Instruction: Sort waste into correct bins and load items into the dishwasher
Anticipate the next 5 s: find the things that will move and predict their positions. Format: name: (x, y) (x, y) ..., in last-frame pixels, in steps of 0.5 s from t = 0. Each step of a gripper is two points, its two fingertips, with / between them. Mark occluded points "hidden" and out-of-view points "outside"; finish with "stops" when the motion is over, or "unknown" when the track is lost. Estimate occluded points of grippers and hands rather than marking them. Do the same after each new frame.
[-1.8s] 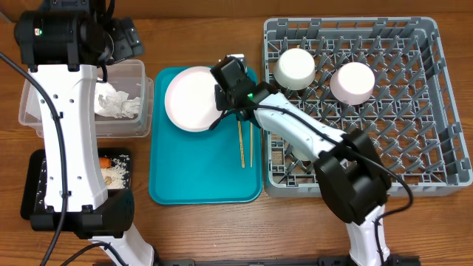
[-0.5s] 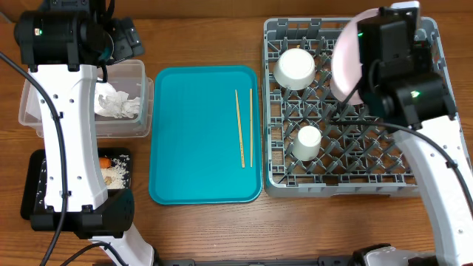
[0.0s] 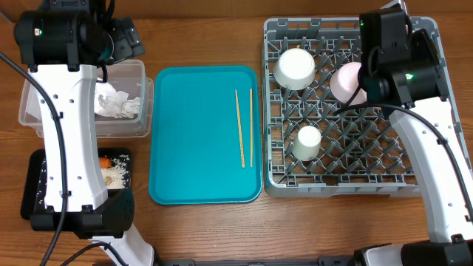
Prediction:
pink plate: (390, 50) (414, 63) (418, 62) (409, 82) (398, 105) (395, 115) stops
right gripper: (395, 46)/(402, 47) (421, 55)/(428, 55) (423, 53)/(430, 53) (412, 65)/(419, 67) (396, 80)/(403, 82) (384, 87)/(391, 89) (377, 87)/(392, 90) (313, 84)/(332, 87) (236, 111)/(256, 112) (224, 121)/(244, 121) (226, 122)/(245, 122)

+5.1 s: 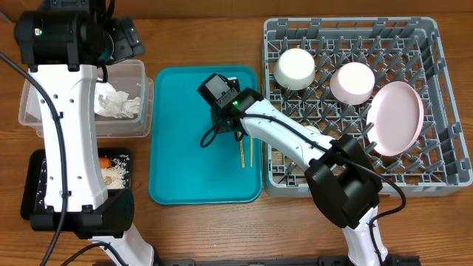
wooden chopstick: (239, 129) (239, 129) (239, 129) (239, 130) (237, 133) (252, 119) (310, 107) (344, 111) (340, 124) (328, 139) (325, 145)
right gripper: (226, 122)/(245, 122) (230, 122)/(247, 122) (232, 124)/(247, 124) (233, 125)/(243, 125) (234, 125)/(239, 125) (248, 111)/(253, 111) (306, 98)/(312, 98) (341, 103)/(346, 103) (342, 110)/(350, 110) (339, 111)/(352, 111) (325, 112)/(339, 112)

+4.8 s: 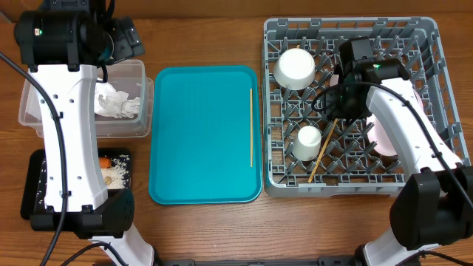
wooden chopstick: (251, 128) (251, 128) (251, 128) (251, 128) (251, 128) (251, 128) (247, 128) (243, 128) stops
right gripper: (338, 112)/(352, 112) (306, 112)/(320, 112) (273, 112)/(288, 112) (240, 112)/(256, 112) (243, 122)/(258, 122) (243, 126)/(256, 126) (241, 127)/(254, 127) (238, 128)/(251, 128) (237, 129)/(248, 129) (239, 129)/(245, 129) (239, 128)/(243, 128)

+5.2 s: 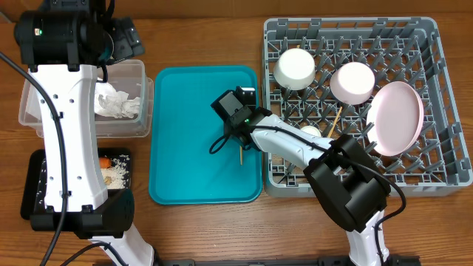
wooden chopstick: (241, 126) (237, 109) (277, 95) (340, 103) (342, 112) (334, 114) (332, 123) stops
right gripper: (239, 126)/(243, 126) (235, 111)/(240, 111) (274, 97)/(280, 97) (338, 104)/(343, 104) (340, 112)/(346, 111) (332, 113)/(340, 111) (326, 101)/(340, 105) (316, 75)/(323, 95) (315, 74)/(322, 95) (317, 73)/(322, 95) (321, 71)/(325, 95)

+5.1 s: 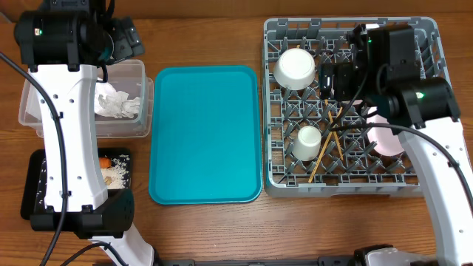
left gripper: (80, 46)/(133, 33) (80, 46)/(133, 33) (80, 46)/(133, 33) (80, 46)/(133, 33) (80, 46)/(133, 33) (80, 46)/(133, 33) (80, 46)/(133, 33) (80, 46)/(133, 33) (80, 46)/(133, 33) (26, 65)/(83, 34) (59, 110)/(111, 82)
right gripper: (322, 71)/(325, 95) (362, 78)/(415, 68) (360, 146)/(412, 139) (344, 146)/(389, 138) (336, 149)/(379, 141) (333, 151)/(374, 143) stops

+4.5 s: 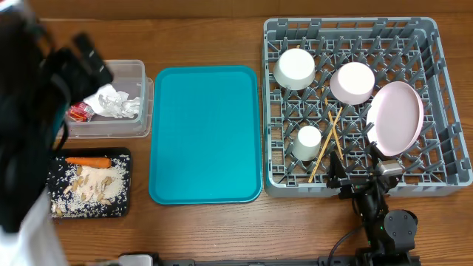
left gripper: (26, 65)/(83, 34) (59, 110)/(111, 82) (91, 155)/(139, 130) (111, 180)/(158, 160) (113, 172)/(163, 160) (118, 162)/(167, 156) (122, 156)/(166, 154) stops

